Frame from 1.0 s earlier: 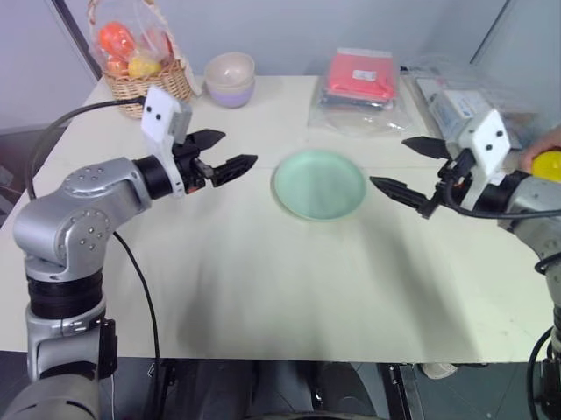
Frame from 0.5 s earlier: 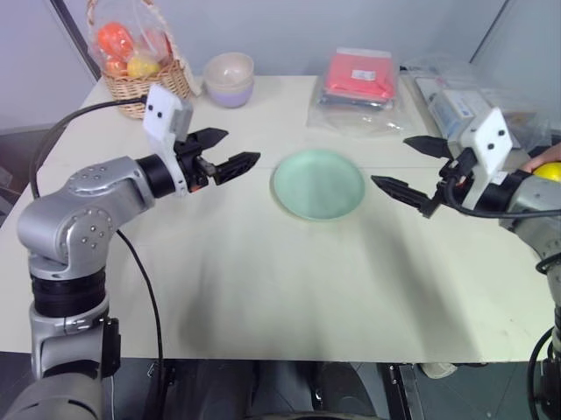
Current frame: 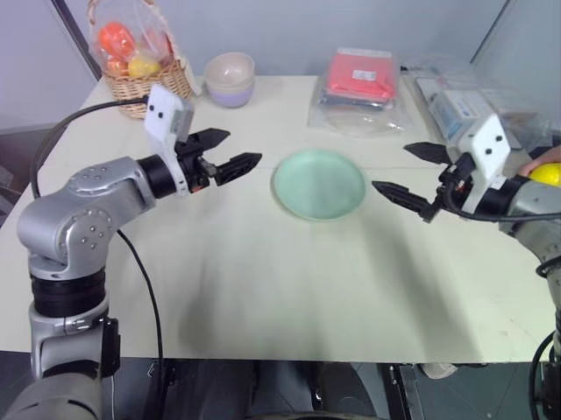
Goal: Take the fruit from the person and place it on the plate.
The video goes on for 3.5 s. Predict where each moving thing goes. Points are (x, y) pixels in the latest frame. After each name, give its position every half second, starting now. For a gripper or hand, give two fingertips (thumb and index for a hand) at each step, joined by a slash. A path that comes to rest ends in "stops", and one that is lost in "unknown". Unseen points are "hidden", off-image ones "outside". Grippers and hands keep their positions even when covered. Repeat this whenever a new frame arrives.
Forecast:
yellow pear: (549, 182) (544, 178) (465, 136) (386, 94) (353, 81) (350, 77) (323, 157) (297, 178)
right gripper: (403, 147)/(372, 182) (406, 145)/(373, 180) (390, 127)/(356, 154) (374, 109)/(339, 127) (359, 89)/(328, 105) (354, 88)/(330, 102) (327, 163)/(309, 175) (316, 172)/(290, 192)
human hand: (555, 170)/(518, 178) (557, 172)/(514, 176) (471, 128)/(436, 132) (386, 83)/(357, 89) (351, 73)/(325, 77) (350, 68)/(322, 74) (480, 144)/(461, 136) (532, 182)/(500, 166)

